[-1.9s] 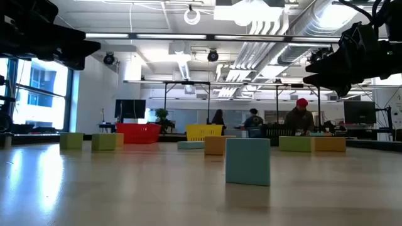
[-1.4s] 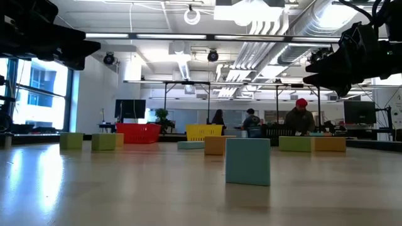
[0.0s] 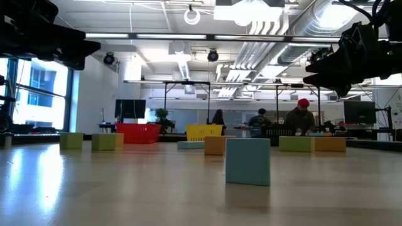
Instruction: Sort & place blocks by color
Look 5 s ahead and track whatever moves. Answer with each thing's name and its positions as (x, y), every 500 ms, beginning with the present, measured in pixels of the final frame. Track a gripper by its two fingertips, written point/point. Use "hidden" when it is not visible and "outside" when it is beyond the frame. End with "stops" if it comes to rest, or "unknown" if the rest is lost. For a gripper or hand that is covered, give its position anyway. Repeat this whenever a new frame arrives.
robot's left gripper: (102, 49)/(90, 42) (102, 49)/(90, 41) (102, 49)/(90, 41) (102, 49)/(90, 41) (102, 50)/(91, 37) (104, 39)/(94, 23) (109, 35)/(104, 20) (112, 62)/(116, 50) (113, 93)/(121, 85) (108, 116)/(118, 112) (105, 132)/(116, 130)

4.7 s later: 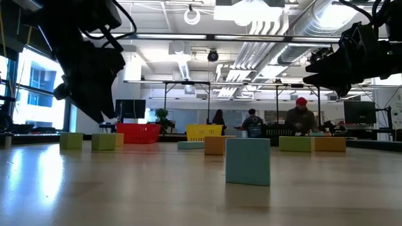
green block: (104, 142) (104, 142) (113, 129) (126, 113) (134, 94) (136, 89) (135, 105) (138, 112) (138, 120) hidden hidden
robot's left gripper: (105, 123)/(116, 121) (103, 139)/(114, 138) (108, 148)/(115, 149) (124, 134)/(128, 133) (145, 82)/(149, 80) (132, 92)/(137, 92) (136, 109)/(141, 109) (138, 112)/(143, 112) (136, 119)/(143, 119) (145, 109)/(152, 108) (145, 82)/(151, 78)
robot's right gripper: (305, 71)/(303, 81) (305, 71)/(303, 81) (305, 71)/(303, 81) (305, 71)/(303, 81) (305, 71)/(303, 81) (305, 71)/(303, 81) (305, 71)/(303, 81) (304, 70)/(303, 82) (305, 71)/(303, 82) (303, 63)/(303, 75) (301, 59)/(304, 67)

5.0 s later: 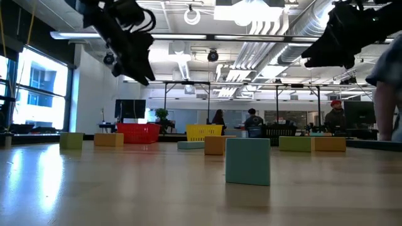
orange block: (329, 144) (329, 144) (329, 144) (329, 144) (331, 144) (296, 113) (259, 82) (266, 98) (268, 117) hidden hidden
robot's left gripper: (145, 82)/(151, 78) (144, 76)/(147, 71) (145, 74)/(147, 68) (145, 75)/(148, 70) (144, 75)/(148, 71) (144, 75)/(148, 71) (144, 76)/(147, 71) (144, 73)/(147, 68) (125, 74)/(125, 65) (83, 66)/(74, 53) (42, 51)/(5, 36)
robot's right gripper: (301, 59)/(304, 67) (310, 86)/(315, 88) (320, 122)/(323, 120) (332, 147)/(332, 142) (337, 151)/(337, 149) (292, 115)/(295, 114) (256, 86)/(260, 85) (263, 105)/(268, 104) (268, 130)/(273, 129) (267, 130)/(274, 129) (263, 115)/(270, 115)

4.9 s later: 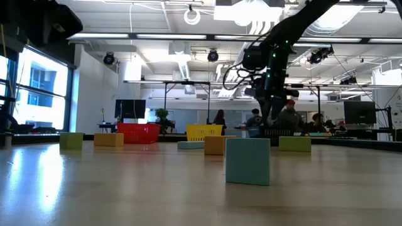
robot's left gripper: (51, 55)/(23, 40) (27, 23)/outside outside outside outside outside outside outside outside outside outside
robot's right gripper: (264, 119)/(272, 119) (254, 99)/(262, 100) (247, 94)/(255, 96) stops

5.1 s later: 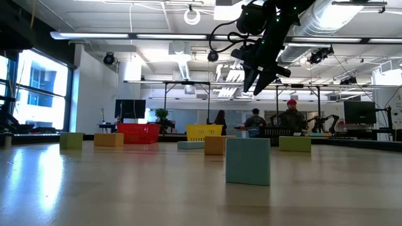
blue block: hidden hidden hidden hidden hidden hidden (6, 113) (112, 97) (175, 92) (189, 87) (194, 96)
robot's left gripper: outside outside outside outside outside outside (36, 138)/(12, 145) (133, 100)/(128, 105) (171, 93)/(172, 97) (183, 87)/(187, 89) (189, 99)/(193, 98)
robot's right gripper: (245, 93)/(253, 95) (244, 92)/(253, 94) (243, 91)/(251, 93) (243, 91)/(251, 93) (242, 91)/(251, 93) (241, 90)/(249, 93) (239, 87)/(246, 91) (245, 85)/(251, 89) (244, 84)/(251, 88) (244, 84)/(252, 85) (246, 85)/(254, 85)

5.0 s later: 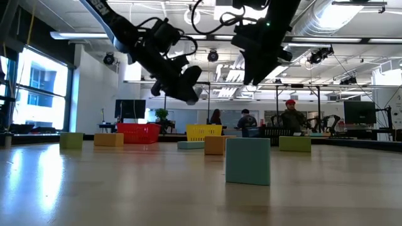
orange block: (228, 143) (228, 143) (228, 143) (228, 143) (228, 143) (228, 143) (228, 143) (228, 143) (229, 143) (233, 137) (241, 121)
robot's left gripper: (189, 99)/(193, 98) (191, 113)/(196, 112) (192, 114)/(197, 113) (190, 103)/(198, 104) (176, 76)/(181, 76) (148, 67)/(149, 63) (127, 71)/(123, 67) (121, 72)/(115, 68) (120, 72)/(115, 68) (119, 73)/(113, 68) (113, 75)/(109, 73)
robot's right gripper: (246, 85)/(254, 85) (247, 83)/(254, 84) (245, 81)/(254, 82) (249, 81)/(257, 84) (252, 82)/(259, 85) (239, 78)/(244, 81) (230, 106)/(233, 107) (224, 127)/(226, 124) (228, 145)/(230, 141) (227, 146)/(229, 145) (240, 133)/(242, 130)

